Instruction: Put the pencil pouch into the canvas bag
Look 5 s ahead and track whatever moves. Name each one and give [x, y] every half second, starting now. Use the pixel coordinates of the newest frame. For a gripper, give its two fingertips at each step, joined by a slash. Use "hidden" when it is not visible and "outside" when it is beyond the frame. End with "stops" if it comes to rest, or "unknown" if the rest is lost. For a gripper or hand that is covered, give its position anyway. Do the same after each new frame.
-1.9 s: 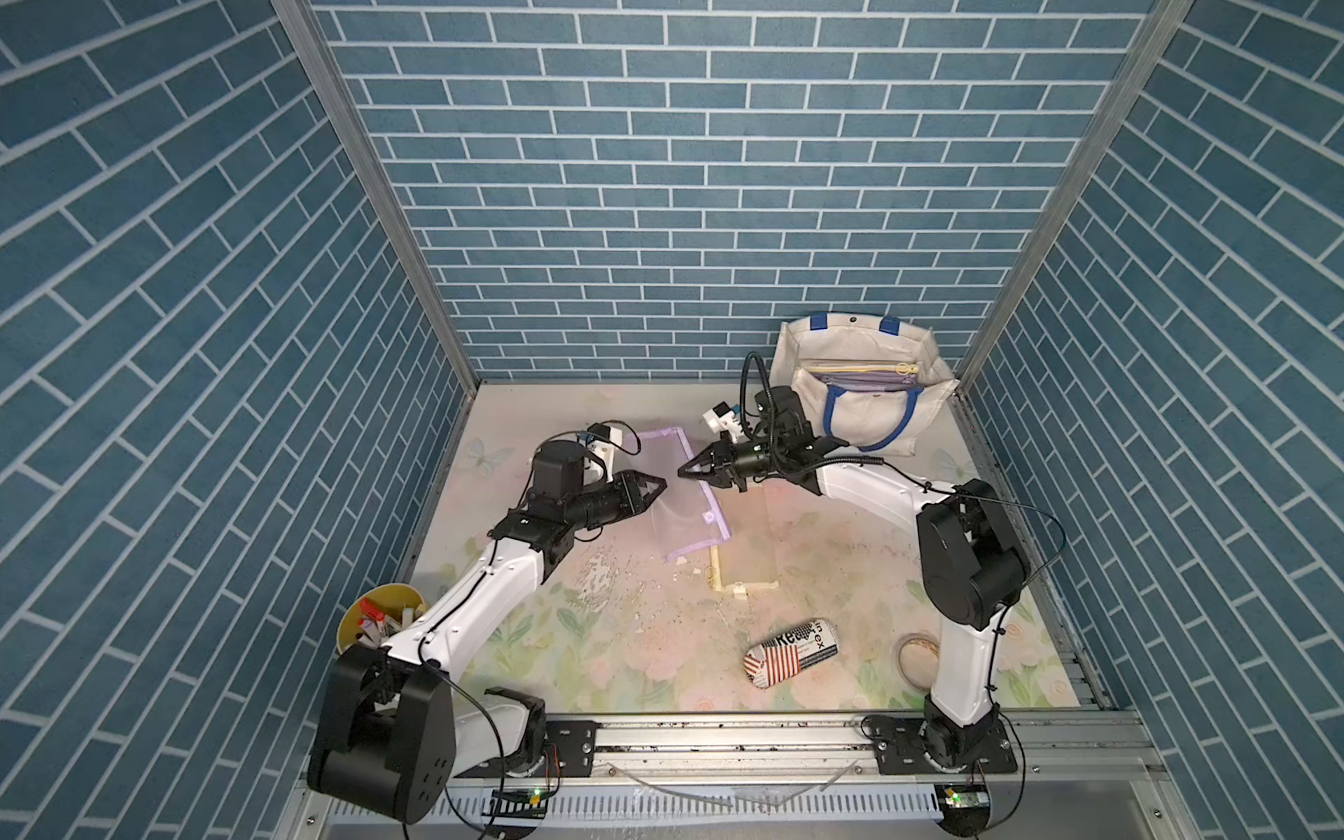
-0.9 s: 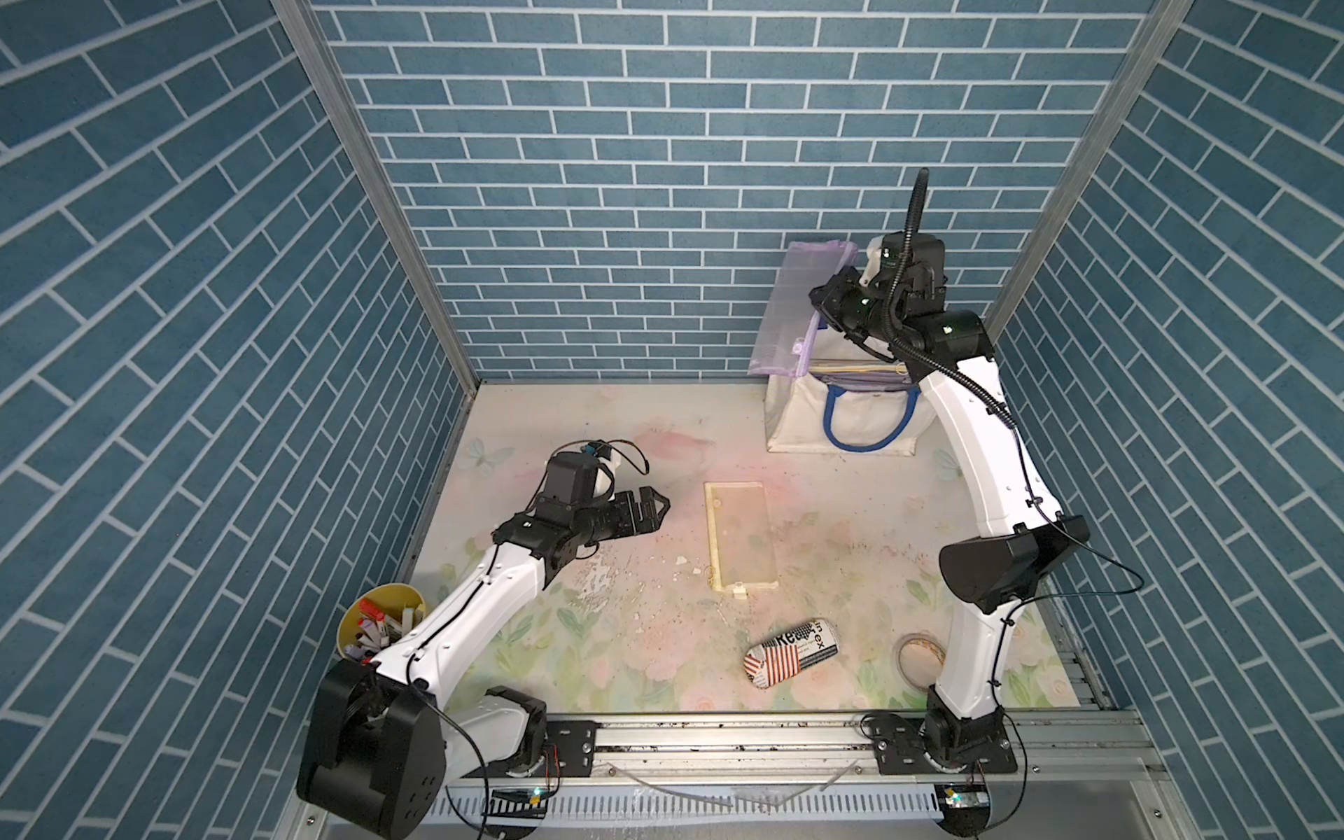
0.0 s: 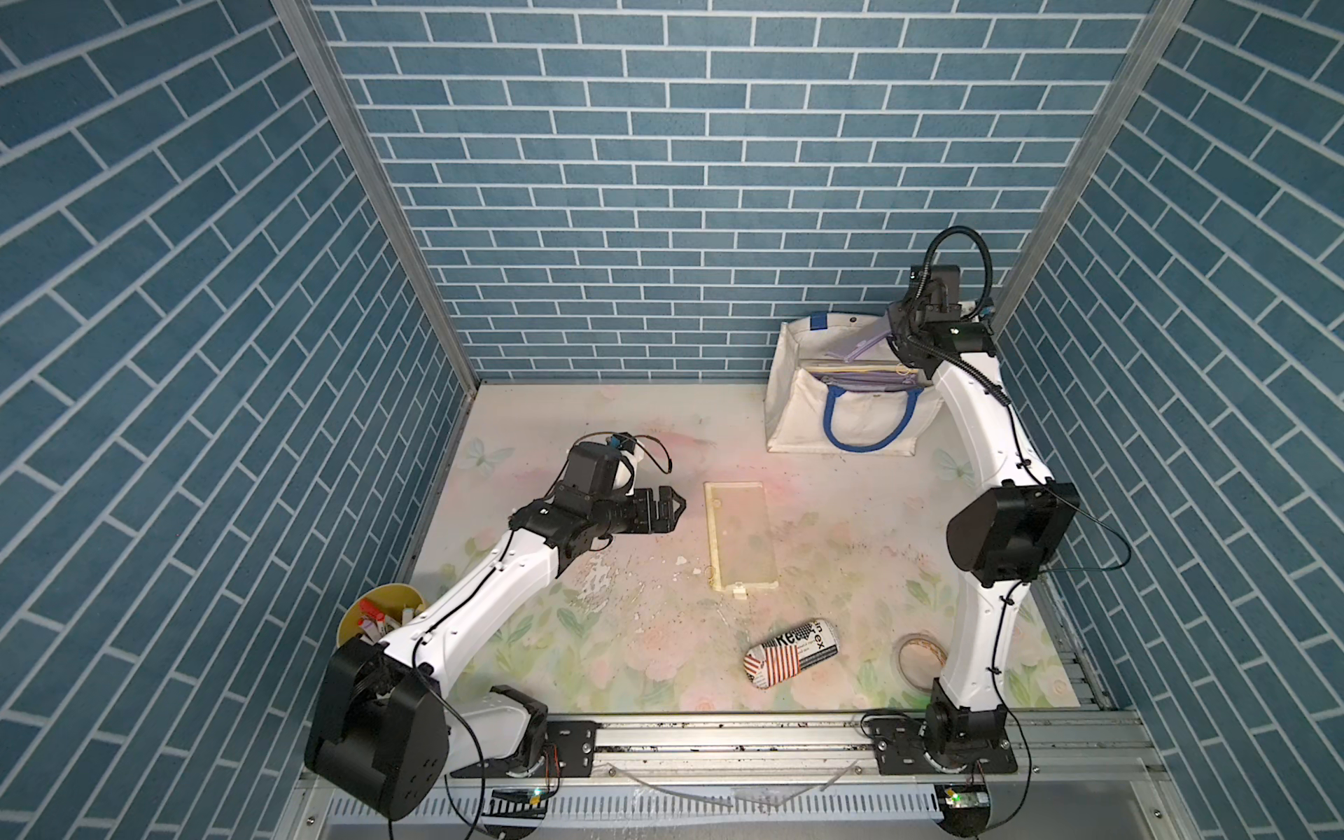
purple mesh pencil pouch: [863, 351] [850, 363] [849, 370] stops
yellow mesh pencil pouch: [741, 535] [741, 535] [741, 535] [741, 535] [741, 535] [741, 535] [741, 535] [740, 532] [734, 517] [727, 502] [725, 489]
left gripper: [682, 500]/[685, 510] [685, 500]/[685, 510] [686, 502]/[686, 512] [690, 504]/[691, 515] [693, 506]/[697, 517] [704, 497]/[709, 509] [715, 505]/[724, 521] [722, 502]/[729, 514] [717, 490]/[722, 499] [713, 478]/[715, 484] [712, 468]/[712, 472]
right gripper: [888, 321]/[888, 328] [867, 342]/[867, 349] [862, 349]/[862, 357] [846, 346]/[848, 360] [804, 342]/[806, 355] [764, 473]/[762, 485] [753, 504]/[749, 517] [747, 500]/[743, 511] [746, 493]/[743, 503] [745, 485]/[742, 495] [741, 476]/[739, 484]

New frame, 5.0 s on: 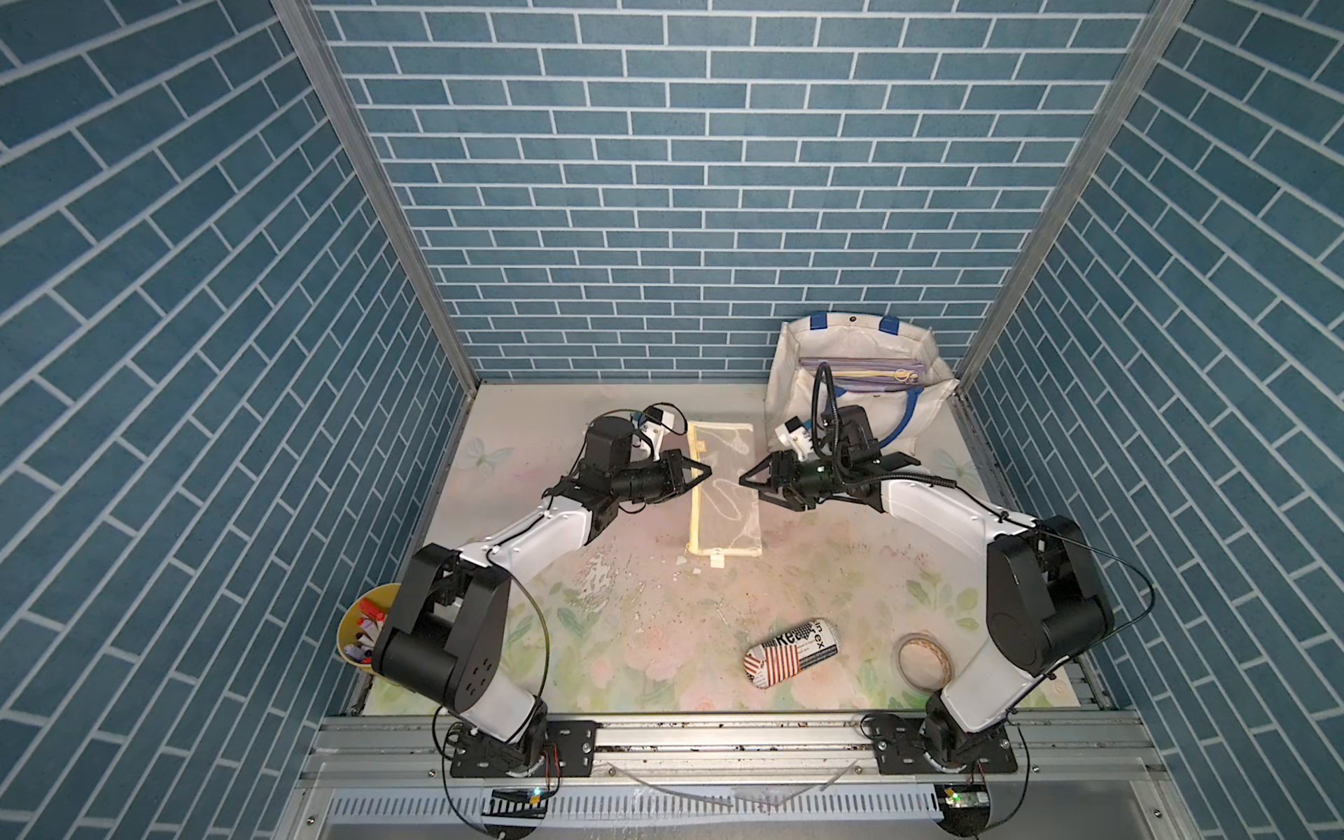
yellow mesh pencil pouch: [725, 489] [726, 487] [752, 442] [790, 392] [850, 338] [864, 338] [850, 363] stops
left gripper: [712, 468]/[712, 472] [714, 468]/[714, 472] [714, 462]/[715, 470] [711, 462]/[713, 473] [702, 476]/[704, 485] [697, 483]/[699, 491] [699, 477]/[701, 485] [699, 475]/[701, 485] [699, 477]/[701, 487] [666, 482]/[668, 494] [579, 508]/[556, 512]
right gripper: [741, 477]/[739, 485] [733, 467]/[733, 473] [755, 425]/[755, 431] [788, 376]/[788, 382] [842, 319]/[842, 325] [869, 313]/[869, 319] [859, 340]/[859, 346] [855, 340]/[857, 351] [855, 321]/[859, 334] [874, 370]/[876, 390] [920, 481]/[944, 488]

